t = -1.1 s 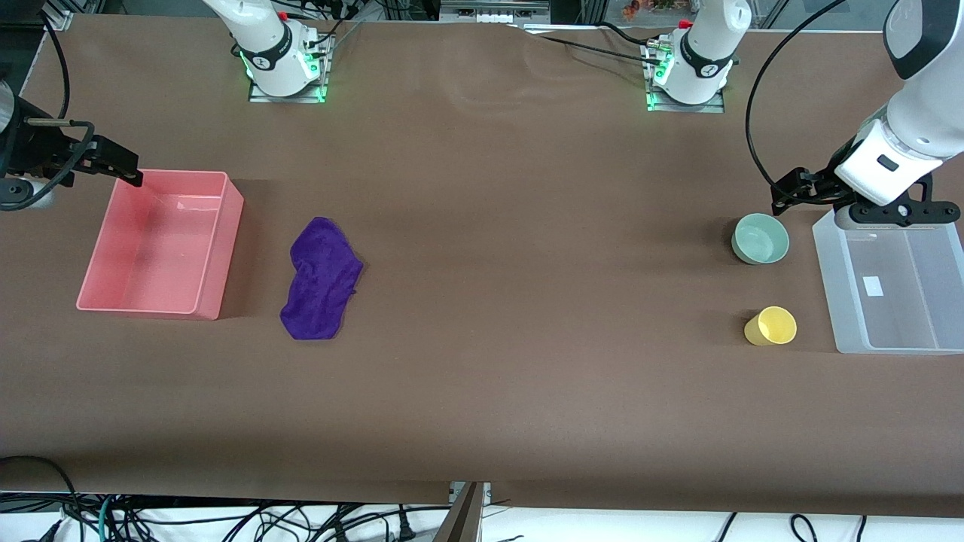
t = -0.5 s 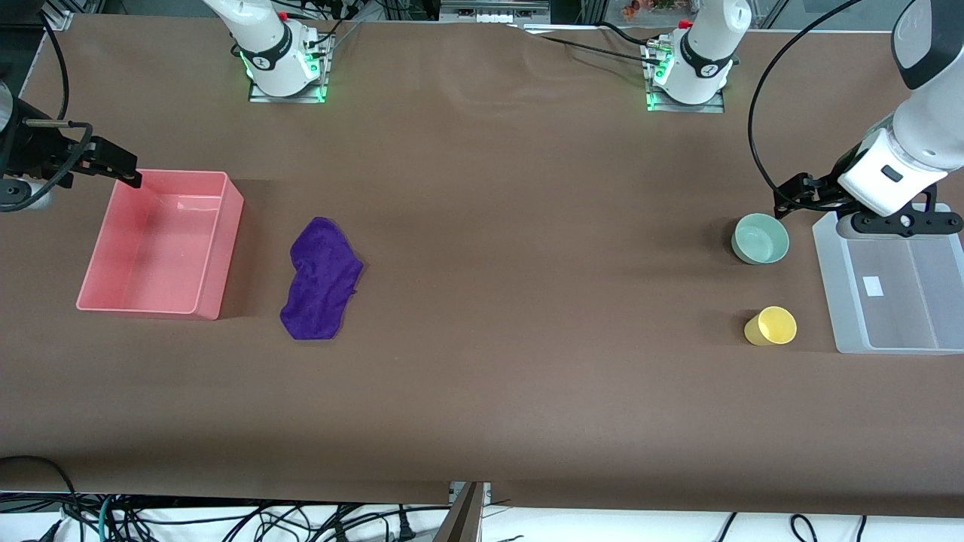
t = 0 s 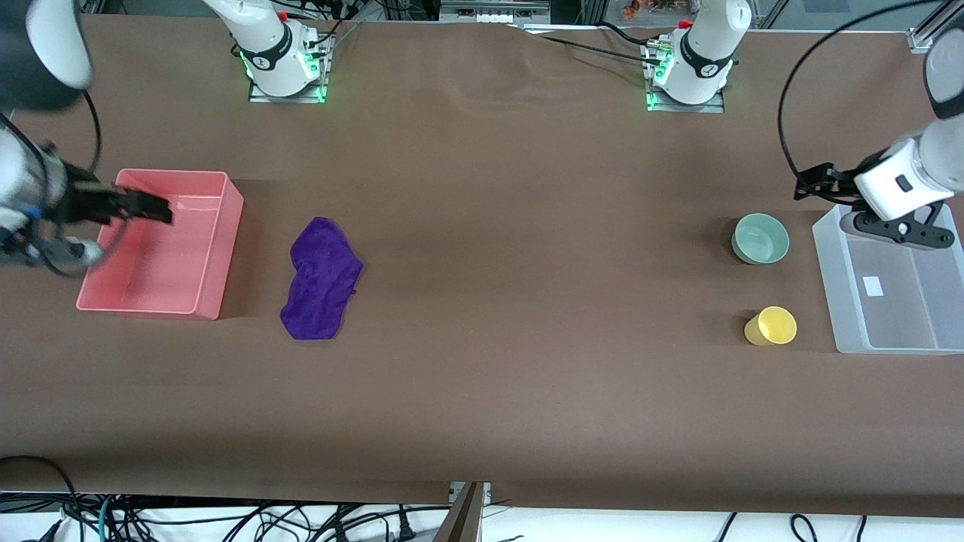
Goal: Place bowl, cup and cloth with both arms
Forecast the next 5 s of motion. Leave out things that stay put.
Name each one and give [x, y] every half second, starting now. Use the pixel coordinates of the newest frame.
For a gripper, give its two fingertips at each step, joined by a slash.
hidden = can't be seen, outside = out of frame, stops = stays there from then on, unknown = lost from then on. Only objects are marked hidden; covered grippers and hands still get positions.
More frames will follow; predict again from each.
purple cloth: [321, 280] [321, 280] [315, 280] [308, 279] [242, 260] [181, 243] [180, 249] [179, 254] stops
green bowl: [761, 238] [761, 238] [761, 241] [761, 245] [797, 242] [840, 242] [855, 255] [870, 268] [878, 275] stops
robot's left gripper: [799, 194]/[851, 206] [799, 228]/[839, 253] [768, 248]/[798, 276] [767, 262]/[775, 272] [797, 261]/[798, 262] [909, 266]/[910, 267] [892, 291]/[896, 294] [914, 282]/[948, 307] [822, 296]/[866, 312] [771, 315]/[804, 325] [793, 321]/[797, 322]
robot's right gripper: [112, 218]/[168, 217] [236, 269]/[281, 266] [296, 286]/[333, 282] [314, 285]/[325, 284] [245, 263]/[249, 263] [124, 230]/[128, 228] [150, 236]/[155, 234] [103, 233]/[139, 219] [96, 205]/[156, 193] [33, 164]/[102, 157] [43, 170]/[109, 163]

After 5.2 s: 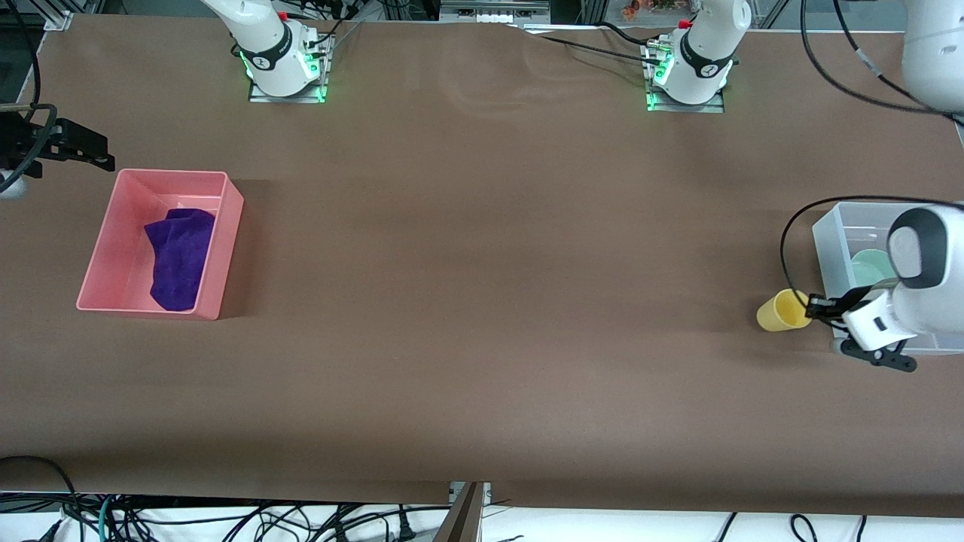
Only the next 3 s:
yellow cup: [783, 310] [853, 280] [898, 266] [892, 277] stops
robot's left gripper: [809, 311]/[810, 311] [867, 286]/[868, 286] [948, 264]/[949, 264] [917, 276]/[923, 278] [905, 269]/[945, 289] [817, 257]/[866, 274] [748, 246]/[803, 254]
robot's right gripper: [43, 171]/[109, 165] [48, 179]/[114, 172] [51, 184]/[117, 176] [52, 190]/[118, 182] [52, 192]/[119, 183] [59, 198]/[125, 189] [58, 199]/[124, 190]

